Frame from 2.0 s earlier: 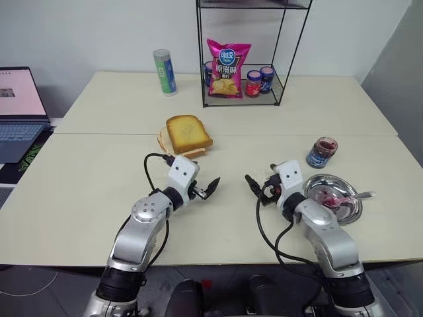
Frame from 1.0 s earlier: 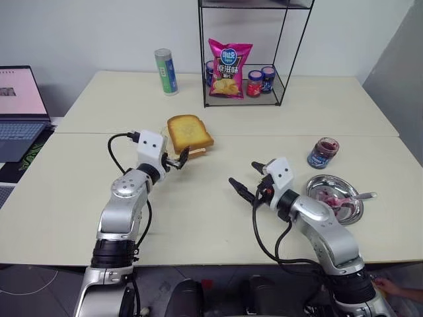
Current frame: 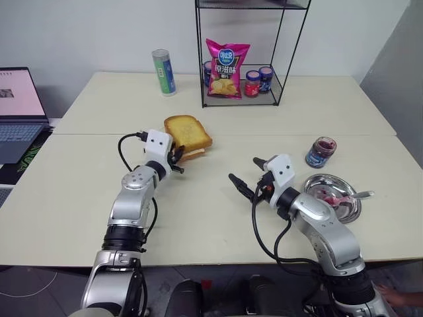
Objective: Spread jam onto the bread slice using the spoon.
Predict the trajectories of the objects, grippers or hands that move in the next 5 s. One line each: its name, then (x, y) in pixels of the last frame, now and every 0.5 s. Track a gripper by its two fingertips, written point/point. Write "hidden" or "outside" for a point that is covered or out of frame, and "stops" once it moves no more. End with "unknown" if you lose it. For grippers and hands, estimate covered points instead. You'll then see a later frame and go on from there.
toasted bread slice: (188, 134) (194, 119) (243, 172) (251, 176) (252, 184) stops
metal spoon: (348, 199) (348, 199) (348, 199) (352, 201) (352, 201) (352, 201) (352, 201) (352, 201) (352, 201) (353, 200) (357, 180)
left gripper: (184, 145)/(175, 143) (194, 122)/(191, 120) (230, 180)/(226, 176) (234, 182)/(231, 178) (235, 194)/(231, 189) (245, 195)/(233, 176) (288, 210)/(282, 176) (288, 208)/(280, 174) (288, 207)/(280, 172) (290, 206)/(281, 171) (293, 195)/(283, 161)
right gripper: (229, 174)/(253, 158) (235, 170)/(260, 154) (256, 190)/(278, 168) (260, 194)/(285, 178) (274, 195)/(300, 182) (332, 184)/(364, 184) (367, 197)/(371, 195) (360, 190)/(364, 187) (361, 182)/(365, 179) (365, 187)/(369, 183) (373, 166)/(376, 161)

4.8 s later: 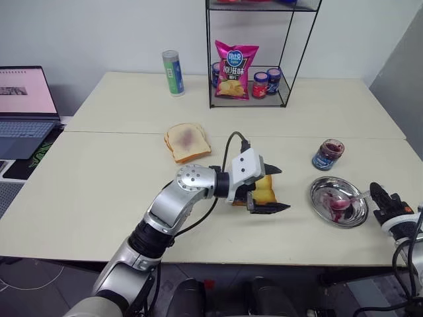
metal spoon: (354, 199) (360, 151) (356, 133) (345, 136) (342, 137) (348, 139) (354, 138) (361, 128) (314, 114) (266, 126) (260, 142)
left gripper: (291, 206)/(282, 171) (297, 178)/(284, 147) (297, 166)/(281, 138) (295, 165)/(280, 136) (293, 164)/(278, 135) (293, 164)/(278, 135) (294, 165)/(279, 136) (297, 153)/(280, 124) (264, 164)/(248, 136) (233, 184)/(218, 157) (232, 186)/(216, 161)
right gripper: (370, 187)/(373, 183) (377, 135)/(381, 129) (368, 116)/(372, 110) (350, 120)/(353, 115) (351, 124)/(354, 118) (361, 131)/(366, 125) (371, 131)/(376, 124) (382, 123)/(388, 116) (336, 102)/(341, 95) (281, 107)/(284, 100) (271, 123)/(274, 117)

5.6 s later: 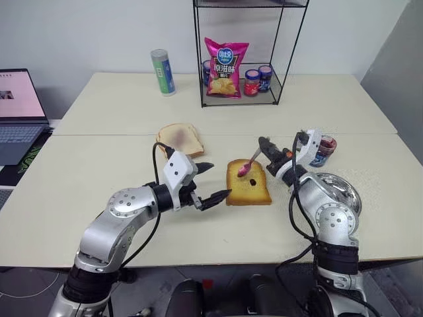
metal spoon: (252, 160) (265, 173) (265, 172) (267, 162) (272, 176) (272, 178) (271, 178) (271, 179) (270, 180) (270, 180) (266, 160)
left gripper: (232, 190)/(214, 165) (236, 187)/(219, 162) (237, 188)/(219, 162) (237, 188)/(219, 162) (237, 187)/(219, 161) (237, 187)/(219, 161) (237, 186)/(220, 160) (237, 185)/(221, 159) stops
right gripper: (259, 142)/(261, 137) (274, 159)/(275, 154) (275, 158)/(277, 153) (278, 144)/(279, 139) (284, 158)/(285, 154) (282, 160)/(284, 156) (281, 162)/(282, 157) (279, 163)/(281, 159) (279, 164)/(281, 160) (278, 164)/(280, 159) (276, 139)/(277, 135)

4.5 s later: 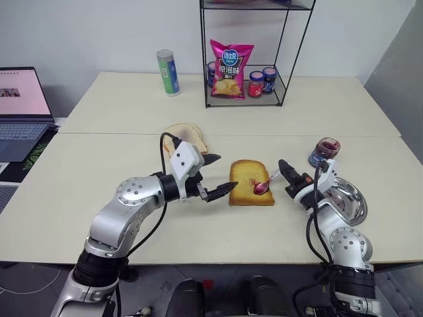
metal spoon: (270, 180) (266, 160) (258, 162) (251, 163) (254, 167) (256, 170) (258, 172) (259, 175) (260, 178) (259, 178) (260, 182)
left gripper: (239, 182)/(221, 157) (237, 182)/(220, 158) (233, 184)/(217, 159) stops
right gripper: (278, 164)/(280, 159) (276, 139)/(277, 135) (268, 146)/(270, 141) (260, 151)/(262, 145) (264, 156)/(266, 151) (267, 161)/(269, 155) (269, 164)/(271, 159) (271, 168)/(272, 162) (271, 173)/(272, 168) (269, 174)/(271, 170) (270, 178)/(272, 174)

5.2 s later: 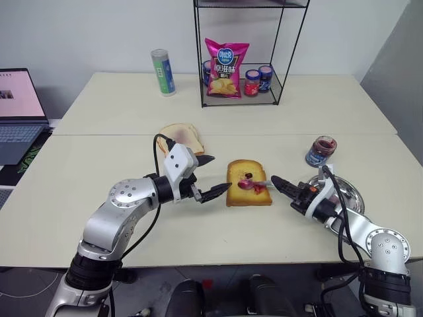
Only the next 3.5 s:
metal spoon: (261, 184) (254, 185) (268, 178) (302, 180) (332, 186) (362, 193) (350, 193) (340, 192)
left gripper: (232, 183)/(215, 158) (232, 182)/(215, 157) (233, 178)/(215, 154) (255, 184)/(243, 157) (282, 190)/(275, 159) (309, 196)/(308, 160) (287, 181)/(281, 149) (266, 166)/(257, 135)
right gripper: (271, 180)/(272, 176) (263, 180)/(264, 175) (278, 172)/(280, 168) (313, 174)/(314, 170) (345, 182)/(346, 177) (377, 189)/(377, 184) (360, 173)/(373, 168) (342, 155)/(366, 150)

